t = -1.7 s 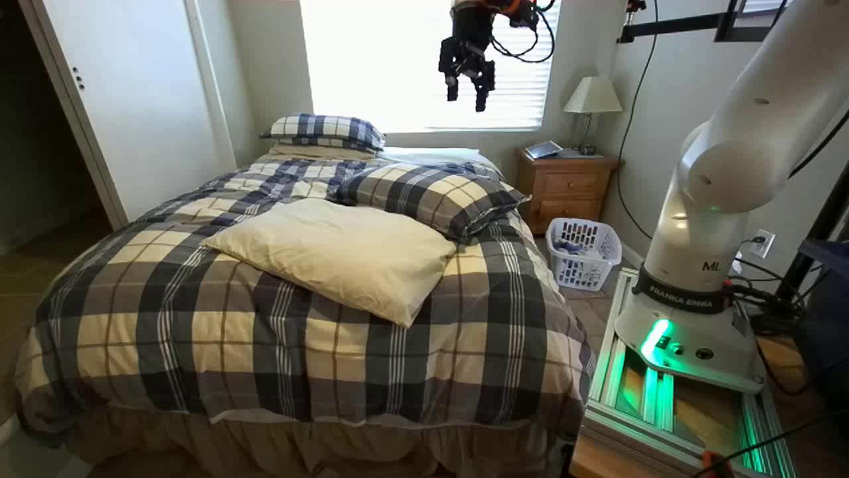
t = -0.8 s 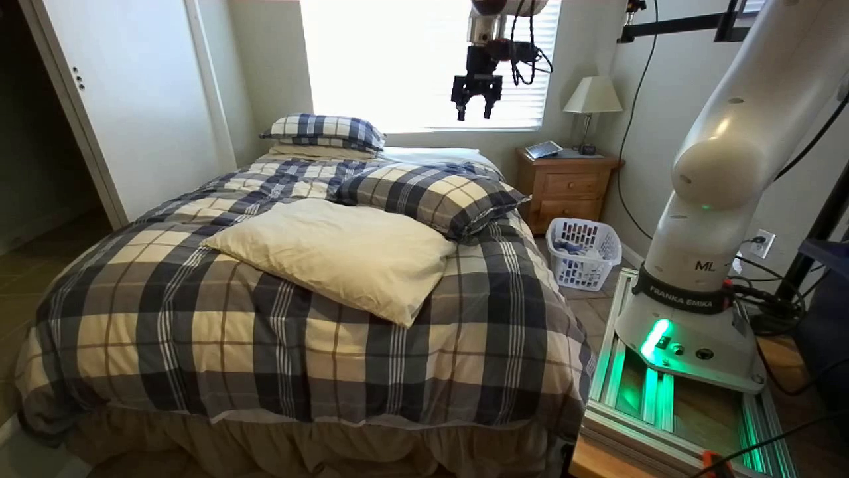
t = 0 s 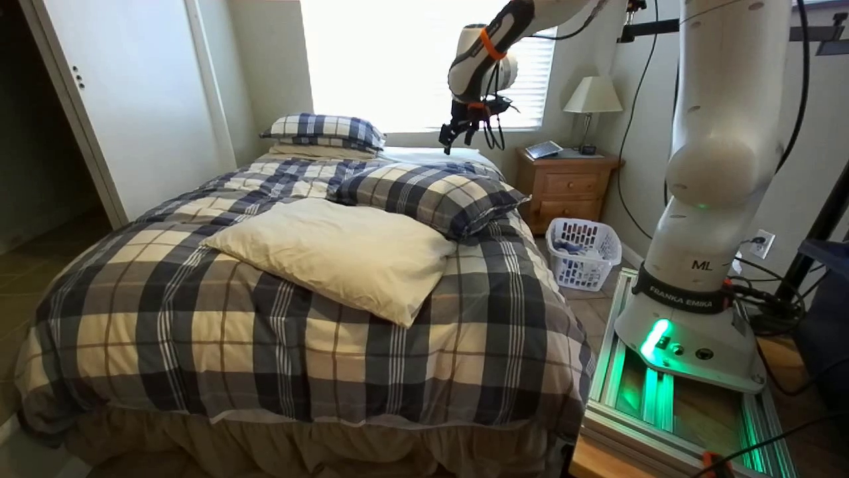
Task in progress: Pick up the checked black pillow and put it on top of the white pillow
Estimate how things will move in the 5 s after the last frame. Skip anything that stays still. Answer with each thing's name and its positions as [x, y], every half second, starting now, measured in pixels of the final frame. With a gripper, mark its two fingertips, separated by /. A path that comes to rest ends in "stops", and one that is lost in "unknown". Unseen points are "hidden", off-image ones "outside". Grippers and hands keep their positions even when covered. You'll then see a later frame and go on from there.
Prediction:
checked black pillow: [430, 198] [430, 198] [430, 198] [430, 198] [430, 198] [431, 199] [431, 198] [427, 188] [422, 182] [417, 177] [411, 171]
gripper: [467, 143]/[448, 152] [454, 153]/[437, 164] [446, 164]/[429, 174] [445, 186]/[428, 194] [442, 191]/[428, 195] [438, 194]/[434, 195] [435, 186]/[434, 186] [425, 160]/[425, 160] [415, 140]/[414, 140] [404, 128]/[403, 128] [393, 122]/[392, 123]

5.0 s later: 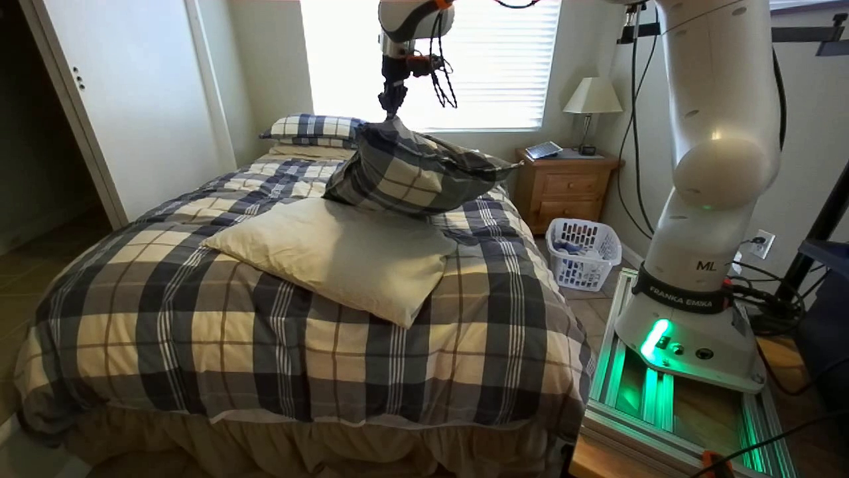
checked black pillow: [411, 171] [398, 168] [385, 164] [391, 175] [384, 223] stops
gripper: [393, 122]/[392, 123] [377, 112]/[377, 113] [356, 112]/[356, 113] [354, 127]/[354, 128] [352, 126]/[349, 131] [372, 100]/[357, 104] [410, 115]/[387, 116] [415, 145]/[389, 141] [410, 168]/[382, 162] [406, 180]/[379, 175] [397, 185]/[382, 183]

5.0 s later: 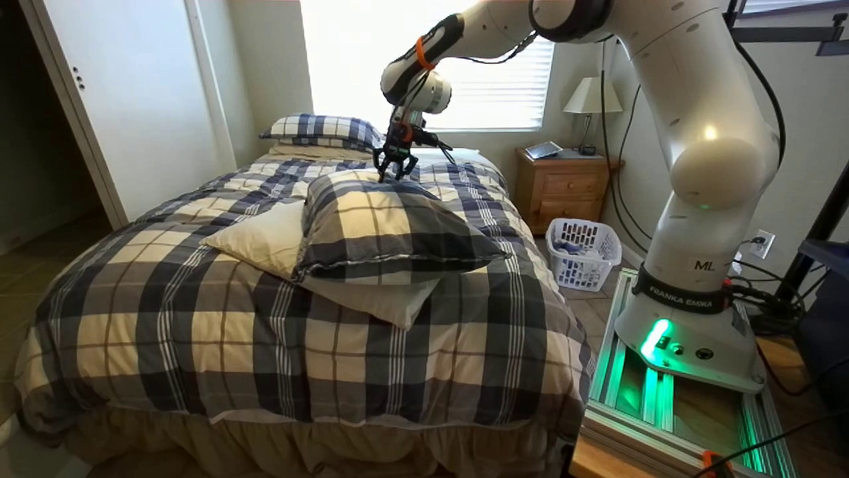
checked black pillow: [383, 228] [383, 228] [382, 226] [381, 223] [379, 218] [388, 203] [394, 175] [362, 159] [366, 161] [374, 179] [382, 196]
gripper: [397, 185]/[382, 183] [388, 185]/[387, 185] [385, 177]/[385, 177] [383, 153]/[382, 153] [378, 140]/[378, 140] [377, 122]/[376, 122] [376, 95]/[376, 96] [371, 87]/[371, 87] [371, 89]/[371, 89] [368, 96]/[367, 96] [370, 84]/[356, 83]

